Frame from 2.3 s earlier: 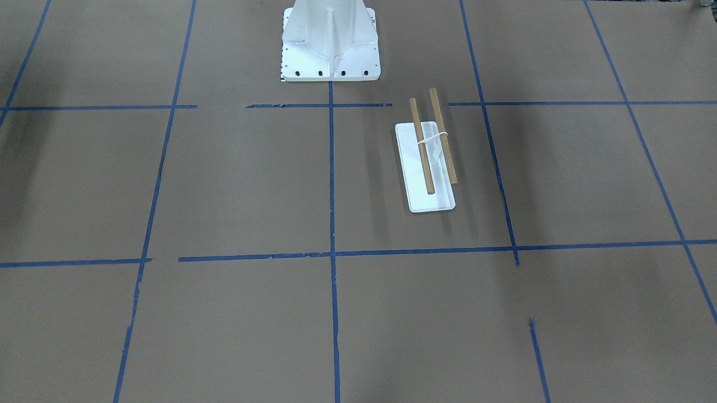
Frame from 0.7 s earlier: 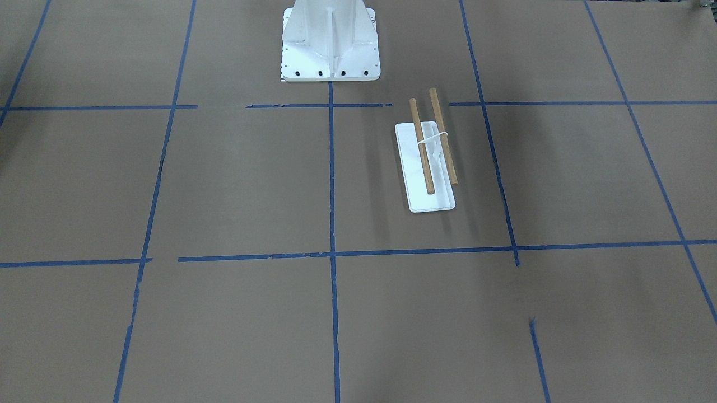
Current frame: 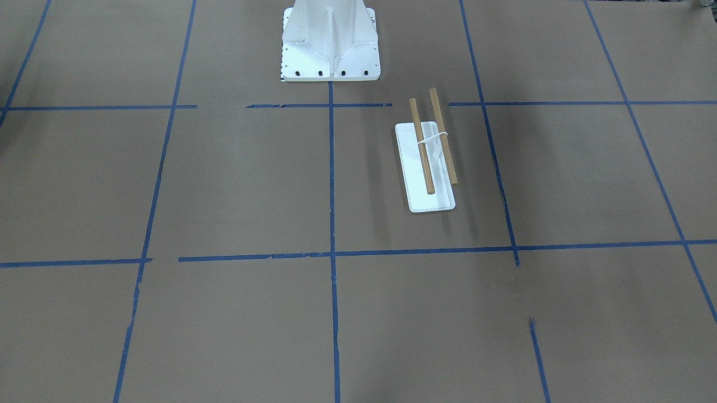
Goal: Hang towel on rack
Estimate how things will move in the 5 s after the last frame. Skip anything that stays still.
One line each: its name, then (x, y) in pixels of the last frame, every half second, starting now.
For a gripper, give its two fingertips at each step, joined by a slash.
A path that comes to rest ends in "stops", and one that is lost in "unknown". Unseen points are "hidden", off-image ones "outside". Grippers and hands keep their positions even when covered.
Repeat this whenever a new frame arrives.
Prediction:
purple towel: hidden hidden hidden hidden hidden hidden hidden hidden (101, 267) (177, 217) (253, 167)
robot's left gripper: outside outside outside outside outside outside outside outside (697, 218)/(650, 202) (533, 217)/(498, 203) (426, 187)/(402, 180)
robot's right gripper: outside outside outside outside outside outside outside outside (99, 254)/(91, 258) (200, 177)/(193, 181) (254, 140)/(248, 144)

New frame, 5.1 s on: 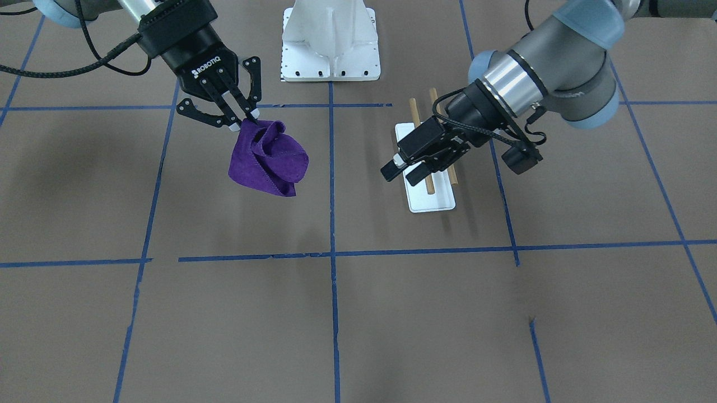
purple towel: (268, 158) (284, 143) (293, 135) (295, 132) (296, 132) (299, 136) (302, 141) (307, 147) (313, 152) (321, 153) (333, 132)
robot's left gripper: (407, 183)/(385, 177) (343, 157)/(326, 158) (336, 155)/(320, 159) (323, 148)/(307, 150) (307, 137)/(294, 137) (297, 134)/(297, 134) (297, 134)/(297, 134) (296, 133)/(296, 133) (295, 130)/(294, 129) (304, 130)/(304, 130) (323, 113)/(322, 113)
robot's right gripper: (260, 136)/(253, 141) (282, 121)/(276, 125) (289, 113)/(282, 117) (291, 112)/(285, 116) (291, 112)/(285, 116) (298, 102)/(273, 119) (292, 85)/(243, 118) (241, 64)/(193, 95) (137, 61)/(87, 87) (39, 99)/outside outside

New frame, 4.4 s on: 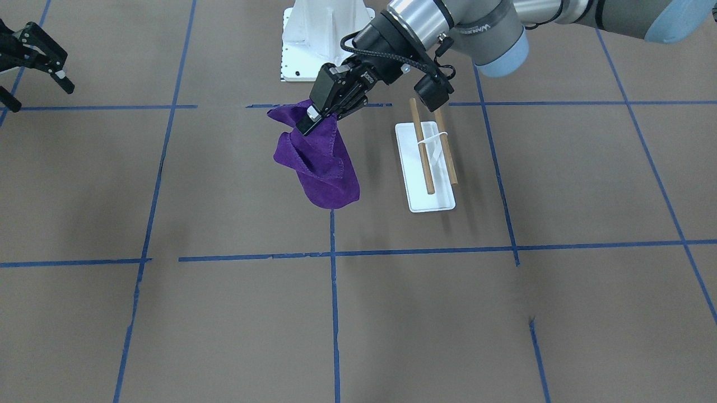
purple towel: (318, 157) (331, 136) (344, 115) (374, 123) (408, 139) (442, 155) (450, 161) (447, 163) (438, 164) (430, 165) (430, 165)
robot's left gripper: (301, 132)/(300, 132) (320, 117)/(319, 117) (340, 95)/(340, 95) (401, 92)/(400, 92) (462, 118)/(462, 118) (501, 144)/(500, 145) (507, 163)/(506, 164) (519, 161)/(502, 166) (526, 148)/(490, 157) (551, 146)/(509, 152) (613, 156)/(565, 156)
robot's right gripper: (53, 89)/outside outside outside outside outside outside outside outside outside outside outside

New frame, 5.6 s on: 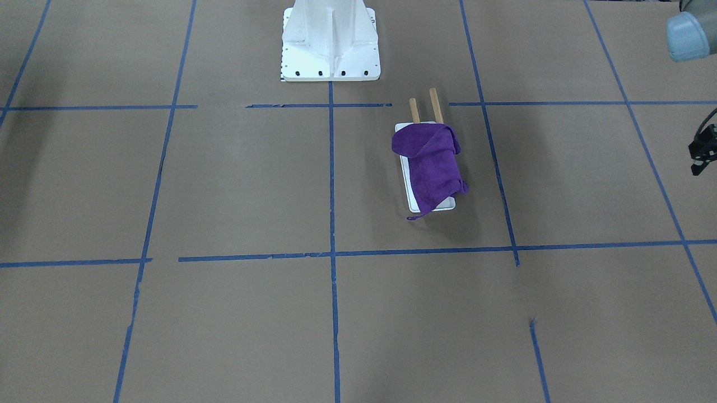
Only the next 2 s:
robot's left gripper: outside/(690, 172) outside outside stops

